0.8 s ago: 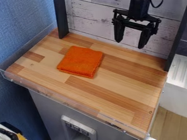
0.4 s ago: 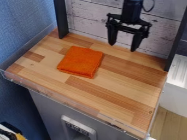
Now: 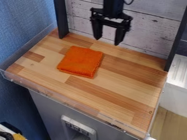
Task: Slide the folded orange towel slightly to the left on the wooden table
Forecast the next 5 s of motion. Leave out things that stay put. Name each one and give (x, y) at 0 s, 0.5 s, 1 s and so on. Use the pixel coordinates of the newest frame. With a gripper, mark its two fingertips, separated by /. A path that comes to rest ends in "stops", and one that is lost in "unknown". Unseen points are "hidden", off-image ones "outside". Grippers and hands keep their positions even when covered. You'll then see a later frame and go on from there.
folded orange towel: (81, 62) (81, 62) (81, 62) (81, 62) (81, 62) (80, 62) (76, 61) (73, 60) (69, 59) (66, 59) (65, 60)
black robot gripper: (97, 39)/(116, 45) (86, 38)/(103, 44) (74, 37)/(90, 43) (77, 41)/(82, 43) (78, 53)/(81, 54) (78, 59)/(80, 59) (74, 60)/(77, 61) (71, 61)/(74, 62) (68, 63)/(70, 64) (68, 58)/(78, 61) (80, 51)/(98, 57)

